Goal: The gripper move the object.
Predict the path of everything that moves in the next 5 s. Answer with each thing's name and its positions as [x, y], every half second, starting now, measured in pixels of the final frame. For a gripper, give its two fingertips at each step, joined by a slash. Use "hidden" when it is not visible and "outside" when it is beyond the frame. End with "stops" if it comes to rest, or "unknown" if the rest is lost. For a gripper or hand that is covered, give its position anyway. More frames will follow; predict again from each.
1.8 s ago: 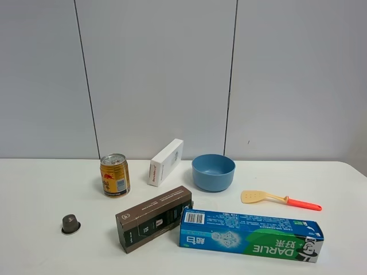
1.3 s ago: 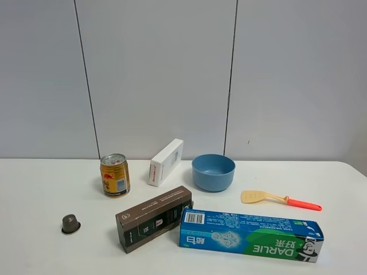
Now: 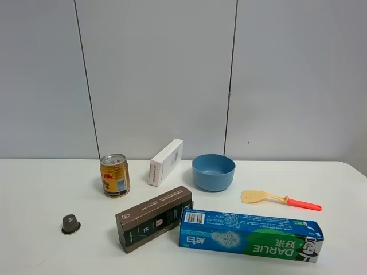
black robot gripper: outside outside outside outside outside [154, 104]/[208, 112] [134, 117]/[182, 133] [145, 121]/[188, 138] [160, 138]/[203, 145] [172, 146]/[214, 149] [176, 154]/[219, 151]

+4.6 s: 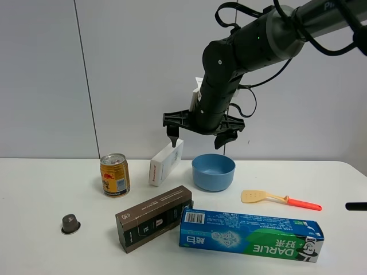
blue bowl: [213, 172] [213, 172] [213, 172] [213, 172] [213, 172] [213, 172] [213, 172] [220, 173] [228, 173] [241, 149] [242, 121]
black robot gripper: [174, 147]/[216, 148] [177, 156]/[219, 152] [191, 165]/[231, 160] [186, 174]/[223, 166] [185, 178]/[218, 170] [187, 179]/[216, 171] [189, 179]/[214, 172] [198, 179]/[210, 175] [208, 181]/[212, 178] [220, 161]/[223, 157] [218, 134]/[222, 130]

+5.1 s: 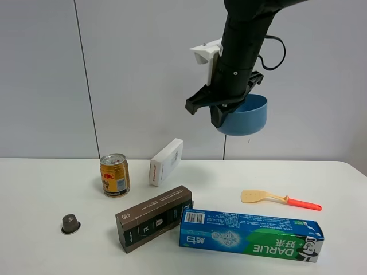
blue bowl: [241, 115] [199, 116] [156, 118] [125, 149] [115, 173] [117, 195] [158, 229] [168, 243] [170, 254] [166, 263] [168, 265]
black robot gripper: [217, 127]/[221, 123] [171, 131]/[176, 126] [125, 134]/[130, 129] [98, 168]/[103, 162] [87, 196]/[93, 189] [83, 225]/[91, 216] [128, 264]/[136, 255] [142, 271]/[149, 268] [148, 274]/[154, 274] [144, 274]/[151, 274] [142, 274]/[155, 274]

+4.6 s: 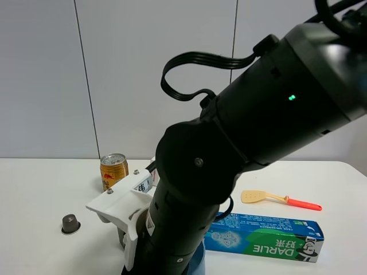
blue bowl: [165, 264] [168, 266] [171, 268] stops
black robot gripper: [144, 274]/[150, 274] [142, 274]/[156, 274] [139, 274]/[161, 274] [125, 228]/[161, 226] [138, 158]/[173, 153] [231, 117]/[261, 111] [328, 106]/[358, 99] outside outside outside outside

